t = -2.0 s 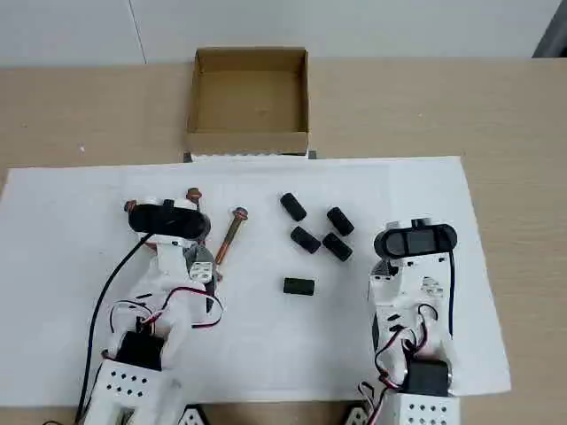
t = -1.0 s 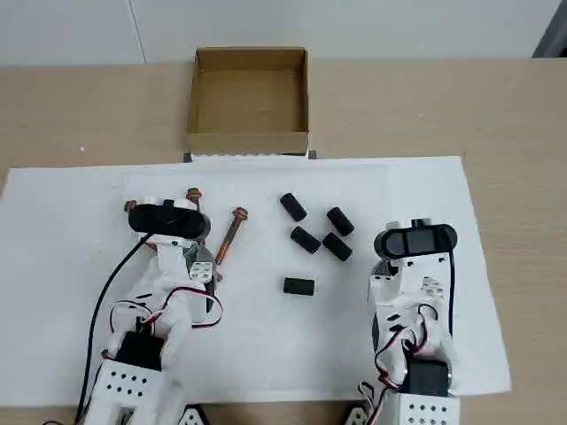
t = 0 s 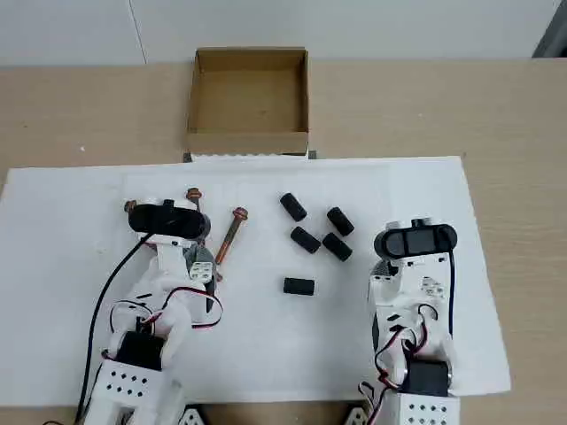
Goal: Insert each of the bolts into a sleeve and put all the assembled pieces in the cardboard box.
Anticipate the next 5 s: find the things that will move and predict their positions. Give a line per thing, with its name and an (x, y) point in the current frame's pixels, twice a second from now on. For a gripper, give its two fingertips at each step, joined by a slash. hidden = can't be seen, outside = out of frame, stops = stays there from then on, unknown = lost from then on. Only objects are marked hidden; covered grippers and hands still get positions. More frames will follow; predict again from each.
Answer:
black cylindrical sleeve: (340, 221) (340, 221) (340, 221) (340, 221) (340, 221) (340, 221) (340, 221) (340, 221) (342, 220) (347, 218) (367, 208)
left gripper: (194, 228)/(201, 230) (194, 228)/(201, 230) (194, 228)/(201, 230) (192, 216)/(199, 218) (190, 204)/(197, 205) (144, 211)/(152, 211) (136, 234)/(149, 235) (133, 245)/(157, 247) (133, 247)/(159, 250) (136, 245)/(162, 247) (149, 233)/(175, 236)
right gripper: (385, 257)/(392, 256) (385, 257)/(392, 256) (385, 257)/(392, 256) (385, 250)/(392, 249) (385, 243)/(392, 242) (401, 210)/(409, 210) (377, 210)/(392, 207) (334, 216)/(360, 208) (330, 220)/(352, 212) (339, 222)/(355, 213) (359, 210)/(375, 204)

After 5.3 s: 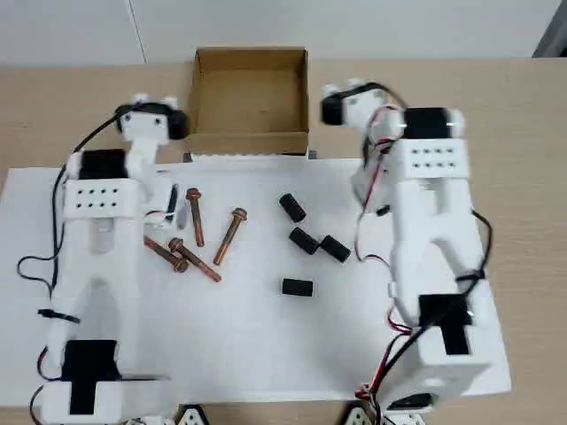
black cylindrical sleeve: (379, 203) (408, 229) (431, 251) (431, 252) (432, 253) hidden (432, 270) (412, 266) (375, 262) (336, 261) (297, 261)
rusty flange bolt: (230, 236) (230, 236) (230, 236) (230, 235) (227, 232) (233, 221) (234, 213) (234, 211) (238, 214) (243, 222) (247, 230)
left gripper: (158, 226)/(183, 228) (184, 218)/(209, 223) (208, 216)/(232, 223) (218, 230)/(239, 239) (223, 222)/(235, 228) (232, 211)/(241, 215) (233, 202)/(242, 205) (232, 198)/(242, 200) (233, 202)/(245, 203) (235, 212)/(248, 209) (236, 222)/(251, 216)
right gripper: (371, 204)/(387, 198) (400, 230)/(417, 225) (423, 251)/(440, 247) (423, 252)/(440, 248) (424, 253)/(441, 250) (427, 258)/(444, 256) (426, 269)/(444, 269) (402, 269)/(421, 268) (365, 265)/(384, 261) (328, 266)/(345, 257) (290, 267)/(306, 254)

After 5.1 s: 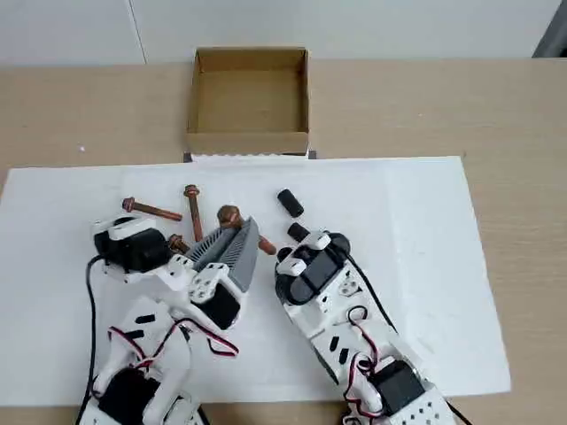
black cylindrical sleeve: (290, 260) (278, 259) (276, 258) (277, 259) (279, 262) (286, 257) (323, 245) (329, 213) (310, 125) (283, 80) hidden
rusty flange bolt: (248, 231) (251, 236) (255, 243) (272, 261) (283, 269) (293, 265) (328, 253) (332, 218) (312, 129) (283, 81) hidden
left gripper: (237, 224)/(252, 218) (238, 228)/(254, 221) (243, 234)/(258, 227) (256, 249)/(272, 246) (247, 244)/(274, 258) (225, 236)/(247, 240) (188, 232)/(198, 233) (183, 231)/(190, 232) stops
right gripper: (283, 267)/(298, 253) (269, 266)/(284, 250) (268, 265)/(283, 249) (269, 266)/(283, 249) (270, 266)/(284, 250) (277, 264)/(293, 249) (311, 248)/(330, 239) (318, 215)/(338, 208) (301, 130)/(320, 122) (277, 87)/(293, 78) (273, 98)/(290, 89)

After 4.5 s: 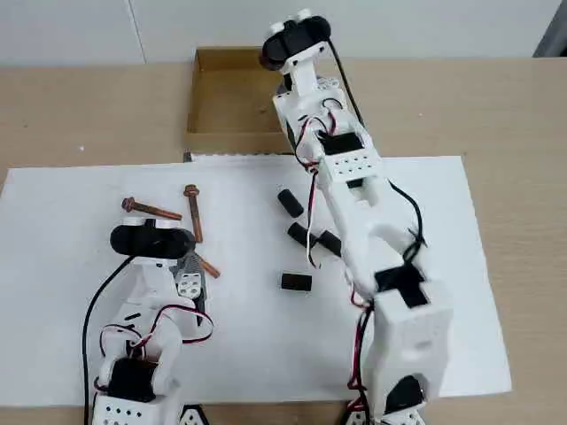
black cylindrical sleeve: (283, 80) hidden (270, 108) (279, 108) stops
rusty flange bolt: (283, 81) hidden (271, 112) (279, 112) stops
left gripper: (183, 231)/(190, 232) (183, 231)/(190, 232) (183, 231)/(190, 232) (183, 231)/(190, 232) (183, 231)/(190, 232) (183, 231)/(190, 232) (183, 231)/(190, 232) (183, 231)/(190, 232) (183, 231)/(190, 232) (183, 231)/(190, 232) (161, 228)/(169, 229)
right gripper: (277, 87)/(293, 78) (273, 98)/(290, 89) (274, 101)/(296, 90) (283, 126)/(306, 117) (282, 181)/(304, 171) (280, 205)/(302, 195) (282, 209)/(300, 198) (285, 208)/(300, 199) (288, 188)/(304, 179) (356, 174)/(374, 168) (415, 228)/(433, 227)

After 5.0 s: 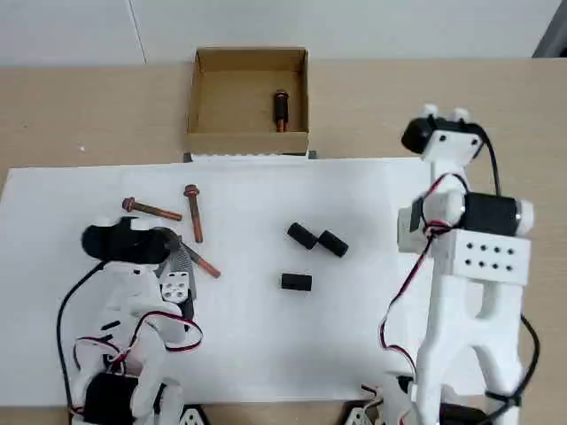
black cylindrical sleeve: hidden hidden hidden hidden hidden hidden hidden hidden (457, 248) (448, 273) hidden
rusty flange bolt: (195, 213) (195, 213) (195, 213) (195, 213) (195, 213) (195, 213) (198, 211) (207, 189) (241, 210) (242, 228) (238, 235)
left gripper: (161, 228)/(169, 229) (152, 203)/(163, 202) (175, 189)/(192, 190) (174, 203)/(196, 205) (182, 199)/(205, 202) (185, 211)/(208, 213) (194, 206)/(203, 208) (204, 183)/(213, 185) (239, 200)/(248, 203) (240, 216)/(250, 218) (233, 226)/(245, 227)
right gripper: (415, 228)/(433, 227) (429, 251)/(447, 252) (437, 255)/(455, 257) (432, 262)/(450, 264) (432, 262)/(450, 264) (432, 262)/(450, 264) (432, 262)/(450, 264) (440, 258)/(458, 259) (445, 257)/(465, 259) (438, 275)/(458, 276) (417, 268)/(437, 266)

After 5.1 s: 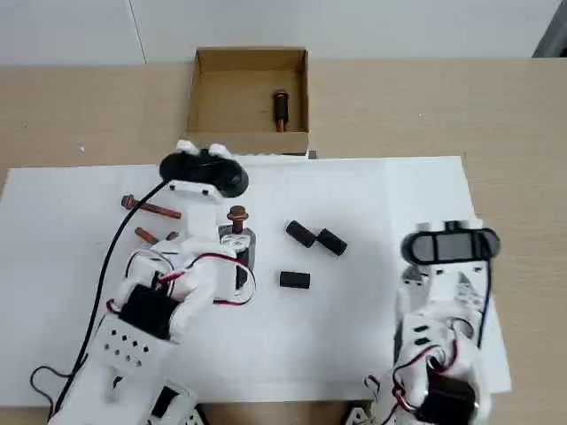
black cylindrical sleeve: hidden hidden hidden hidden (275, 251) (276, 252) (276, 253) (278, 253) (281, 251) (316, 237) (344, 185)
rusty flange bolt: (237, 236) (236, 232) (234, 228) (239, 226) (244, 224) (250, 228) (264, 246) (273, 252) (284, 255) (320, 242) (348, 189)
left gripper: (232, 228)/(244, 228) (227, 224)/(241, 222) (222, 221)/(238, 215) (227, 219)/(243, 212) (232, 217)/(248, 210) (237, 220)/(252, 212) (251, 237)/(266, 229) (246, 236)/(258, 232) (220, 222)/(228, 222) (185, 223)/(192, 224) (170, 227)/(177, 228)
right gripper: (412, 265)/(432, 262) (355, 263)/(374, 256) (299, 262)/(315, 250) (284, 261)/(301, 247) (270, 260)/(286, 244) (267, 260)/(283, 243) (267, 260)/(283, 243) (269, 260)/(286, 243) (271, 258)/(289, 240) (305, 243)/(324, 229) (333, 191)/(354, 182)

